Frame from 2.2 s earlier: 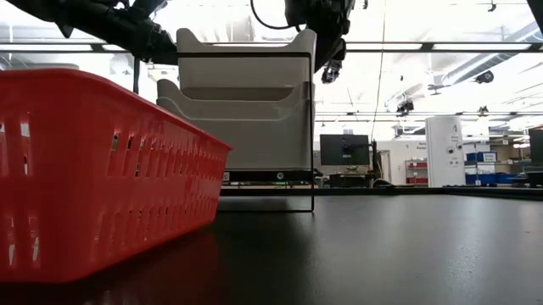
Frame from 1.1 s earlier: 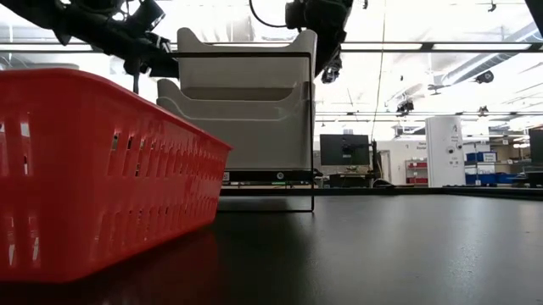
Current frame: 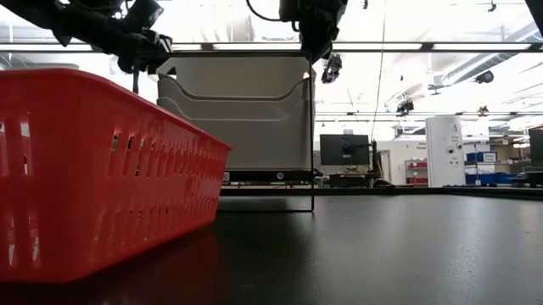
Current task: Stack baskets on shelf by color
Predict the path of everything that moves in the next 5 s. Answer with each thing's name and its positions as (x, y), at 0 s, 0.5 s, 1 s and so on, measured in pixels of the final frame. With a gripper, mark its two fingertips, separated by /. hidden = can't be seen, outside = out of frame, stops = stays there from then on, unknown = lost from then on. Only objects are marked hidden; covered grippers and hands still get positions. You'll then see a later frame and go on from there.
robot's left gripper: (196, 71)/(196, 71) (197, 68)/(197, 68) (203, 80)/(203, 80) (201, 72)/(201, 72) stops
robot's right gripper: (299, 73)/(299, 73) (279, 54)/(279, 54) (276, 51)/(276, 51) (304, 42)/(309, 48) (308, 51)/(319, 63) (299, 70)/(311, 80) (294, 74)/(302, 81) (296, 73)/(297, 74) (297, 62)/(298, 62) (300, 54)/(301, 55) (297, 70)/(298, 71)

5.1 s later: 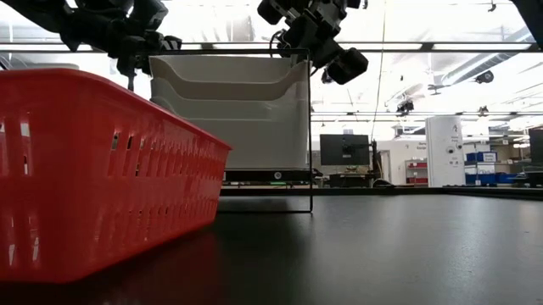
white plastic bin: (230, 97) (230, 97) (230, 97) (230, 97) (230, 97) (229, 96) (227, 96) (224, 65) (226, 64) (224, 85) (224, 99)
robot's right gripper: (296, 71)/(299, 73) (304, 50)/(313, 59) (308, 38)/(311, 45) (266, 33)/(265, 43) (260, 48)/(259, 60) (254, 61)/(254, 69) (253, 64)/(253, 64) (252, 51)/(252, 52) (255, 58)/(255, 58) (250, 74)/(250, 75) (252, 76)/(252, 82)

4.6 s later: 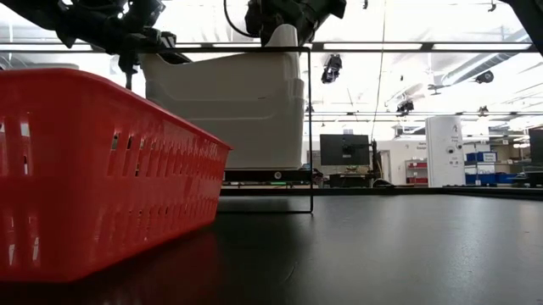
white plastic bin: (223, 90) (225, 102) (225, 108) stops
black slotted basket: hidden hidden hidden hidden hidden hidden hidden (435, 101) (363, 85) hidden hidden
robot's left gripper: (199, 68)/(199, 68) (199, 68)/(199, 68) (195, 78)/(195, 78) (200, 64)/(200, 64) (202, 57)/(202, 57) (202, 59)/(202, 59) (201, 61)/(201, 61) (201, 62)/(201, 62) (200, 67)/(200, 67) (193, 75)/(193, 75) (188, 83)/(188, 83)
robot's right gripper: (249, 77)/(249, 78) (257, 76)/(257, 84) (312, 86)/(312, 91) (351, 75)/(351, 76) outside outside outside (537, 118)/(537, 118) (347, 66)/(347, 66) (289, 65)/(289, 65) (261, 90)/(261, 90)

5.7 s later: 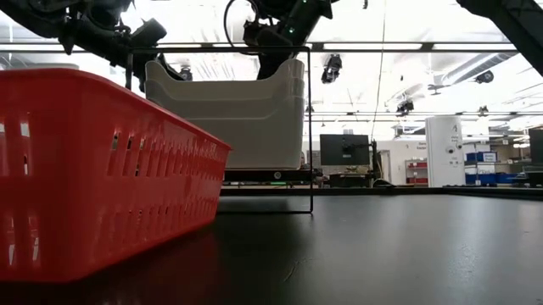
robot's left gripper: (187, 83)/(187, 83) (187, 83)/(187, 83) (187, 85)/(187, 85) (187, 85)/(187, 85) (188, 85)/(188, 85) (190, 81)/(190, 81) (194, 80)/(194, 80) (198, 48)/(198, 48) (207, 7)/(207, 7) outside outside
robot's right gripper: (254, 96)/(255, 97) (257, 86)/(258, 89) (291, 109)/(291, 109) (282, 121)/(282, 121) (281, 127)/(281, 127) (271, 116)/(271, 116) (277, 112)/(277, 112) (310, 77)/(310, 77) (337, 70)/(337, 70) (348, 81)/(347, 81) (350, 85)/(350, 85)

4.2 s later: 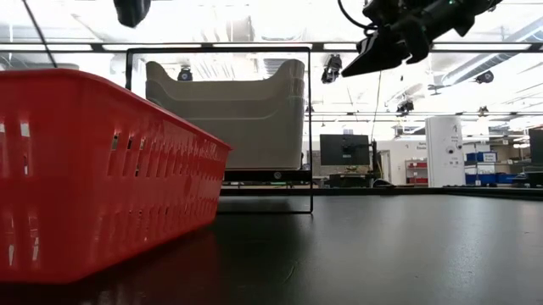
red slotted basket: (100, 174) (100, 174) (100, 174) (100, 174) (100, 174) (101, 175) (101, 178) (103, 135) hidden hidden (233, 27)
robot's left gripper: outside outside outside (198, 30)/(213, 16) (201, 89)/(245, 52) (189, 129)/(231, 97) (190, 162)/(227, 133) (129, 86)/(130, 85) outside outside (239, 63)/(239, 63)
robot's right gripper: (342, 73)/(342, 73) (349, 84)/(349, 84) (351, 85)/(350, 85) (353, 89)/(353, 89) (353, 88)/(353, 88) (353, 88)/(353, 88) (353, 88)/(353, 88) (353, 88)/(353, 88) (353, 88)/(353, 88) (359, 93)/(359, 93) (359, 89)/(359, 89)

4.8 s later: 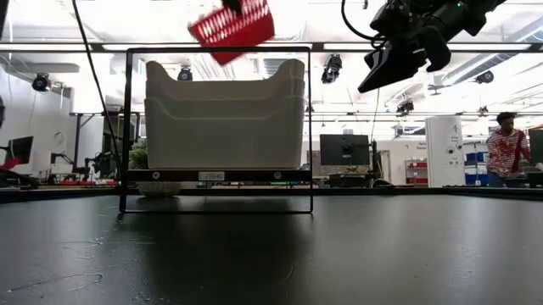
robot's left gripper: (239, 10)/(239, 10) (247, 112)/(247, 112) (254, 123)/(254, 123) (248, 136)/(248, 136) (247, 140)/(247, 140) (249, 140)/(249, 140) (237, 111)/(235, 112) (233, 136)/(232, 136) (230, 145)/(230, 145) (231, 138)/(231, 138) (198, 126)/(198, 126)

